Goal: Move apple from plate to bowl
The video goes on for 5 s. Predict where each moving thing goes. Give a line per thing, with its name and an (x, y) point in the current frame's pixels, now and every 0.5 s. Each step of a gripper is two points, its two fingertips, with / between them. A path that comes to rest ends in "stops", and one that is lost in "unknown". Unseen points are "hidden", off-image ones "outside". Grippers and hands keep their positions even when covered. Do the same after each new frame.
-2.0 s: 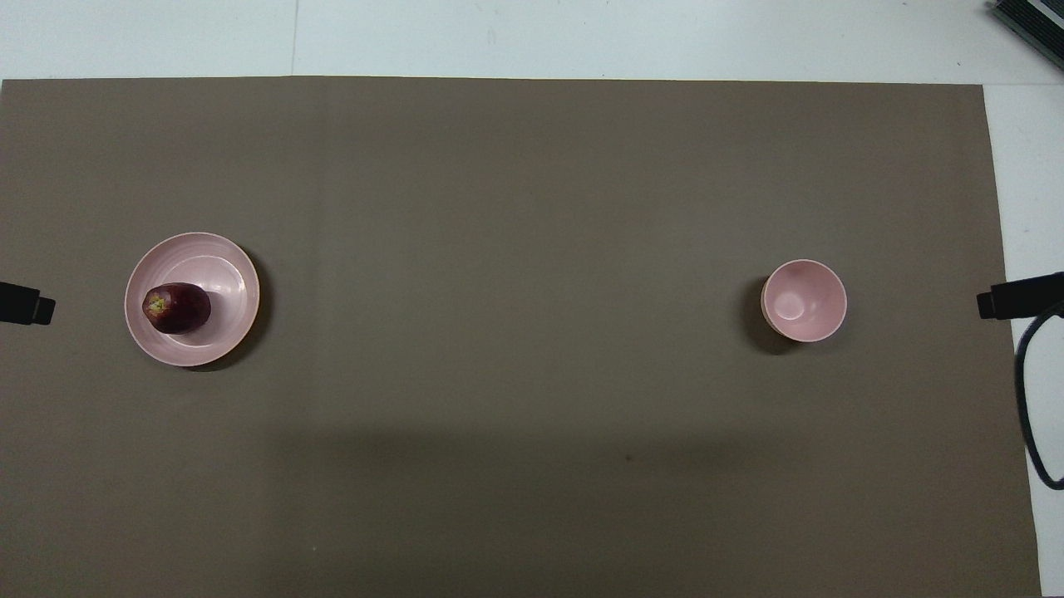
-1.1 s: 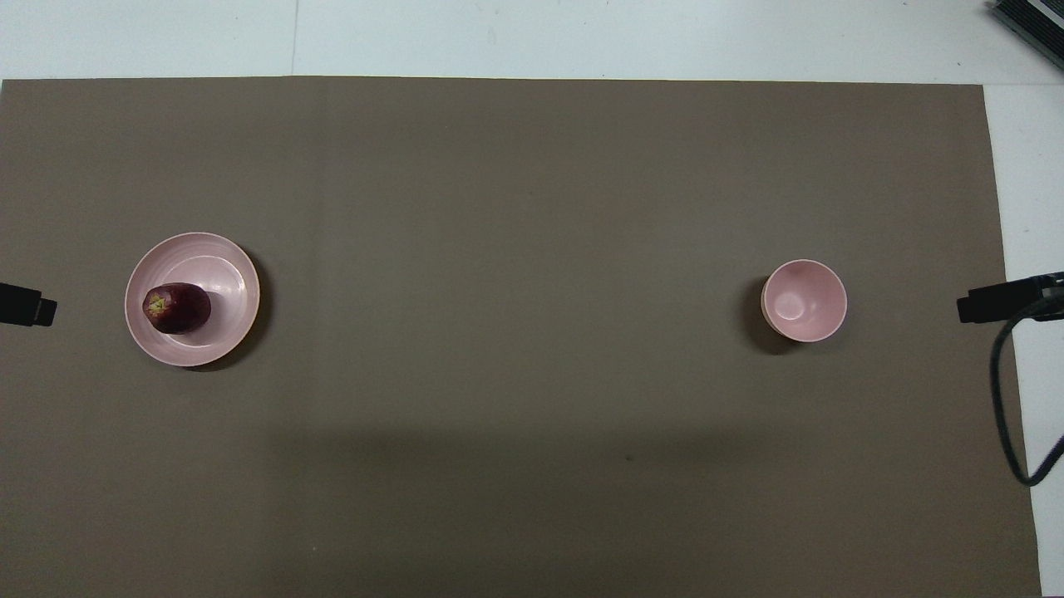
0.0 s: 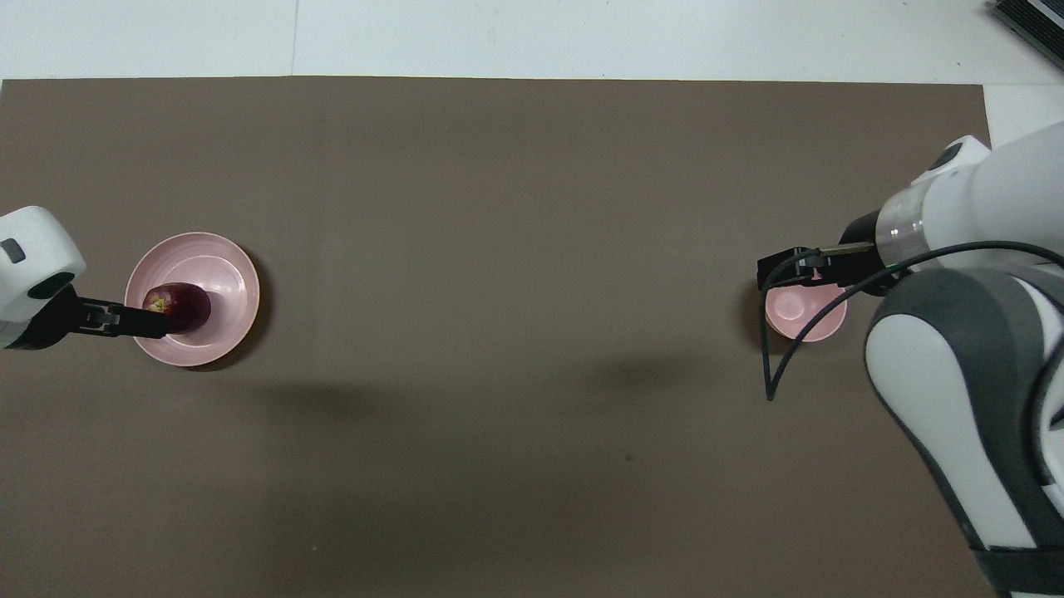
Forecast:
dark red apple: (176, 307) (176, 307) (176, 307) (179, 307) (195, 297) (275, 280) (392, 269) (481, 265) (511, 258) (522, 258) (551, 251)
robot's left gripper: (159, 325)/(82, 317) (144, 303)/(72, 302) (189, 296)/(126, 296) (190, 300)/(148, 299) (205, 295)/(164, 292) (285, 268)/(248, 270) (408, 251)/(372, 258) (499, 251)/(463, 260) (518, 246)/(481, 255) (529, 246)/(492, 256) (546, 253)/(504, 264)
robot's right gripper: (836, 278)/(763, 281) (772, 271)/(706, 266) (710, 264)/(647, 253) (657, 270)/(596, 259) (649, 274)/(589, 261) (615, 285)/(558, 262) (570, 293)/(525, 246) (546, 294)/(516, 228) (542, 281)/(516, 212) (532, 280)/(510, 225) (553, 284)/(530, 230)

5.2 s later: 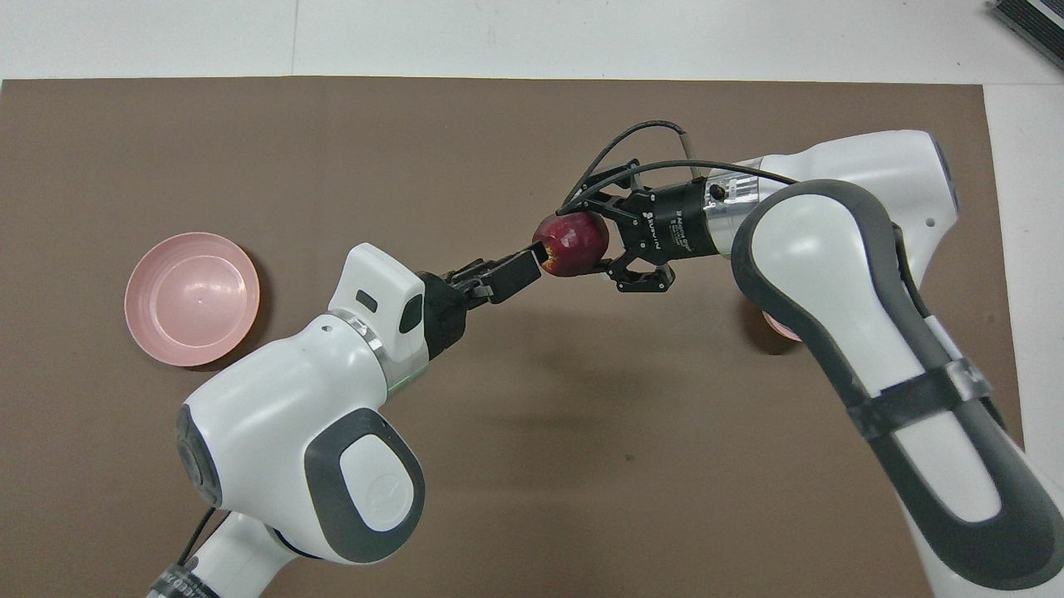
dark red apple: (572, 243) (649, 251) (785, 285) (833, 303) (822, 313) (811, 314) (806, 310) (799, 306) stops
robot's left gripper: (540, 247)/(486, 263) (518, 244)/(467, 262) (498, 237)/(451, 260) (447, 242)/(394, 256) (369, 278)/(306, 274) (278, 294)/(206, 286) (261, 285)/(186, 276) (251, 280)/(174, 269) (231, 266)/(149, 255) (172, 275)/(78, 267) (129, 308)/(24, 300)
robot's right gripper: (581, 266)/(561, 214) (668, 263)/(637, 226) (812, 276)/(768, 268) (855, 298)/(810, 298) (839, 305)/(795, 305) (830, 306)/(787, 306) (830, 300)/(787, 299) (823, 295)/(780, 293) (833, 288)/(776, 285) (912, 265)/(841, 265) (1043, 313)/(950, 312)

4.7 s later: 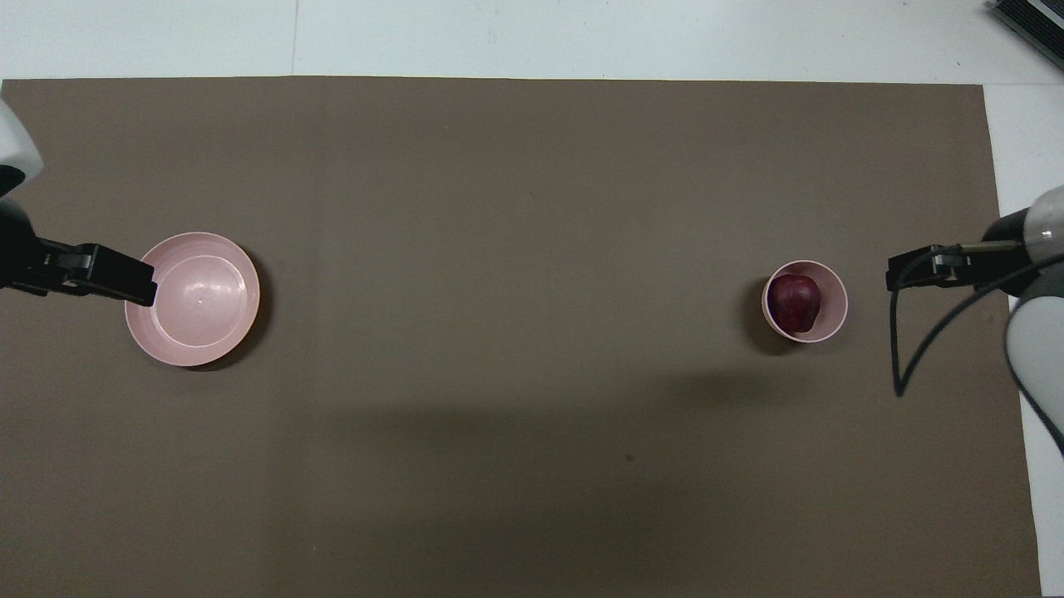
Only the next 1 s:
robot's left gripper: (147, 292)/(47, 283) (104, 309)/outside (91, 301)/outside
robot's right gripper: (967, 280)/(887, 279) outside/(991, 325) outside/(983, 324)

